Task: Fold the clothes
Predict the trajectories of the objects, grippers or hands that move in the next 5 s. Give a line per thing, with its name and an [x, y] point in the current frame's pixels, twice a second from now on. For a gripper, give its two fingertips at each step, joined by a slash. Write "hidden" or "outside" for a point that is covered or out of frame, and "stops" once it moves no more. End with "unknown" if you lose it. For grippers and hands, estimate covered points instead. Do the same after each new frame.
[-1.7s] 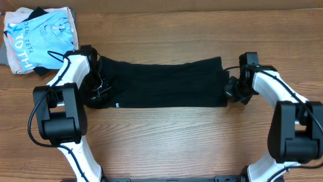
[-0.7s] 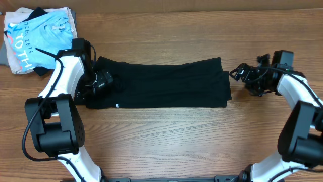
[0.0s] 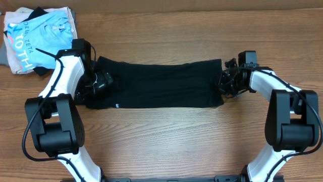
black garment with white logo: [155, 84] [168, 84] [164, 84] [156, 85] [154, 85] stops
robot's right gripper: [212, 88]/[213, 88] [236, 84]/[236, 84] [210, 74]/[211, 75] [184, 82]/[188, 83] [172, 77]/[194, 81] [184, 64]/[205, 69] [165, 76]/[179, 79] [158, 71]/[167, 74] [184, 76]/[193, 78] [162, 100]/[173, 102] [154, 100]/[171, 103]

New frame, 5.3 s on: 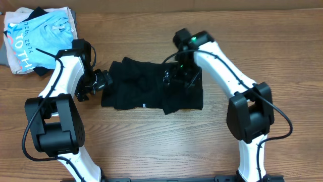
black garment with white logo: [153, 85] [153, 85] [158, 87] [163, 88] [165, 88] [165, 88] [166, 87] [168, 87] [170, 87] [169, 87] [148, 87]
robot's left gripper: [89, 99]/[110, 87] [89, 99]/[110, 87] [89, 99]/[110, 87] [97, 95]/[117, 85] [102, 88]/[120, 78] [112, 93]/[126, 82] [130, 87]/[143, 78] [131, 86]/[143, 76] [135, 84]/[145, 76] [138, 84]/[138, 84] [101, 86]/[101, 86]
robot's right gripper: [167, 88]/[189, 91] [189, 90]/[194, 90] [203, 103]/[203, 103] [209, 95]/[231, 100] [232, 84]/[255, 94] [231, 84]/[254, 93] [230, 84]/[253, 93] [230, 85]/[253, 94] [226, 85]/[249, 93] stops

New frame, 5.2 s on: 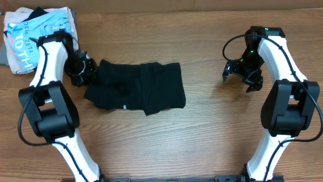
black garment with white logo: [138, 87] [152, 87] [155, 87] [158, 87] [160, 87] [162, 88] [164, 89] stops
robot's left gripper: [101, 82]/[101, 82] [139, 78]/[139, 78] [165, 76]/[167, 75] [166, 78]/[172, 78] [144, 64]/[149, 63] [160, 86]/[160, 86] [170, 98]/[170, 98] [165, 72]/[166, 72] [160, 65]/[162, 65] [168, 65]/[169, 65] [170, 62]/[172, 62]
robot's right gripper: [224, 83]/[247, 92] [224, 83]/[247, 92] [222, 83]/[244, 91] [218, 83]/[240, 90] stops

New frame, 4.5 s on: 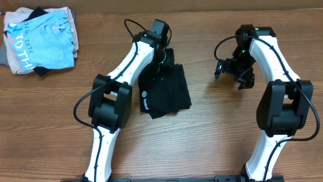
black garment with white logo: [165, 90] [165, 90] [165, 90] [165, 90] [165, 90] [165, 90] [165, 90] [165, 89] [168, 89] [165, 84] [127, 65]
robot's left gripper: [168, 65]/[169, 65] [170, 62]/[172, 62] [165, 86]/[168, 86] [177, 105]/[179, 105] [188, 101]/[188, 101] [135, 72]/[158, 72] [122, 80]/[141, 72] [139, 88]/[151, 79] [156, 87]/[163, 83] [154, 84]/[155, 84] [111, 63]/[113, 62]

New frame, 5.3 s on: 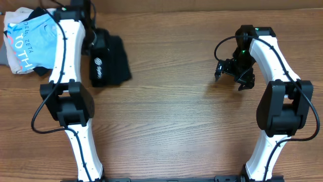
black garment with white logo: [108, 59] [72, 42] [40, 39] [39, 41] [38, 43] stops
robot's left gripper: [95, 50]/[97, 50] [57, 35]/[60, 34] [19, 38]/[21, 37] [10, 42]/[24, 32] [1, 29]/[11, 21] [11, 28]/[11, 28] [30, 40]/[30, 40] [19, 28]/[19, 28] [3, 12]/outside [74, 37]/[95, 23] [115, 41]/[143, 37]
robot's right gripper: [217, 82]/[239, 90] [217, 83]/[239, 91] [217, 85]/[240, 93] [218, 89]/[241, 97] [218, 88]/[241, 96] [218, 88]/[241, 96] [217, 90]/[240, 98] [207, 88]/[230, 95] [217, 72]/[242, 82] [244, 89]/[273, 102] [247, 107]/[274, 120]

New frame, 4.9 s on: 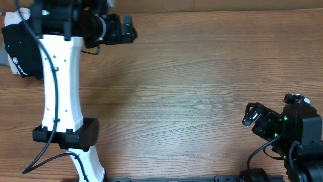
robot's left gripper: [110, 40]/[137, 35] [121, 42]/[149, 40] [121, 42]/[149, 40] [120, 42]/[148, 40] [120, 42]/[148, 40] [120, 42]/[148, 40] [120, 42]/[148, 40] [120, 42]/[148, 40] [118, 42]/[146, 40] [121, 68]/[145, 70] [105, 97]/[130, 101]
robot's right gripper: [247, 108]/[274, 121] [247, 107]/[274, 120] [250, 110]/[277, 123] [247, 100]/[268, 110] [231, 99]/[253, 100] [228, 104]/[253, 101] stops

